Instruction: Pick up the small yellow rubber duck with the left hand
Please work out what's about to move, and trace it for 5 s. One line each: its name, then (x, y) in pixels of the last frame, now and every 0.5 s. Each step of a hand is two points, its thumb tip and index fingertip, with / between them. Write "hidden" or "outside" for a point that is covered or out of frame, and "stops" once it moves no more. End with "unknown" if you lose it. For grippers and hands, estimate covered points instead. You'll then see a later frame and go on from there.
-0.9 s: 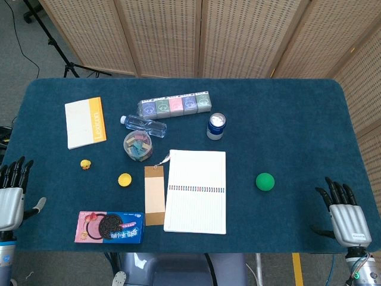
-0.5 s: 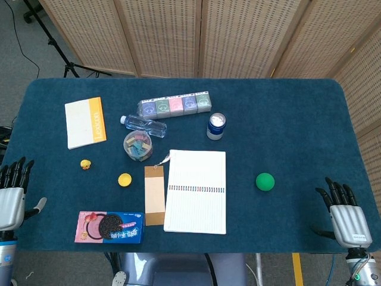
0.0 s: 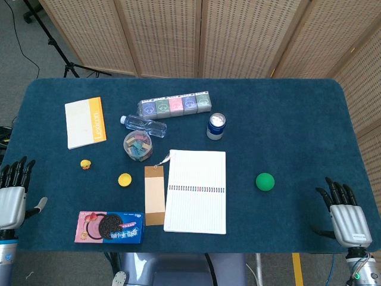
small yellow rubber duck: (86, 164) (86, 164) (86, 164) (86, 164) (86, 164) (86, 164) (86, 164) (86, 164) (87, 163) (91, 162) (105, 165)
left robot hand: (46, 198)/(34, 160) (50, 184)/(45, 155) (57, 171)/(55, 151) (64, 166)/(63, 151) (71, 166)/(71, 153) (80, 167)/(80, 154) (82, 168)/(83, 156) (84, 169)/(85, 158) (87, 168)/(88, 159) (92, 167)/(93, 157) (106, 170)/(107, 160)

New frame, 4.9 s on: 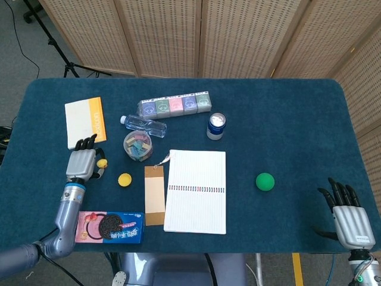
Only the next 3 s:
small yellow rubber duck: (102, 164) (116, 169) (124, 173) (124, 176) stops
left robot hand: (103, 169)/(104, 159) (116, 174)/(118, 164) (124, 179)/(126, 169) (124, 182)/(127, 171) (124, 184)/(126, 172) (125, 183)/(127, 166) (108, 181)/(110, 162)

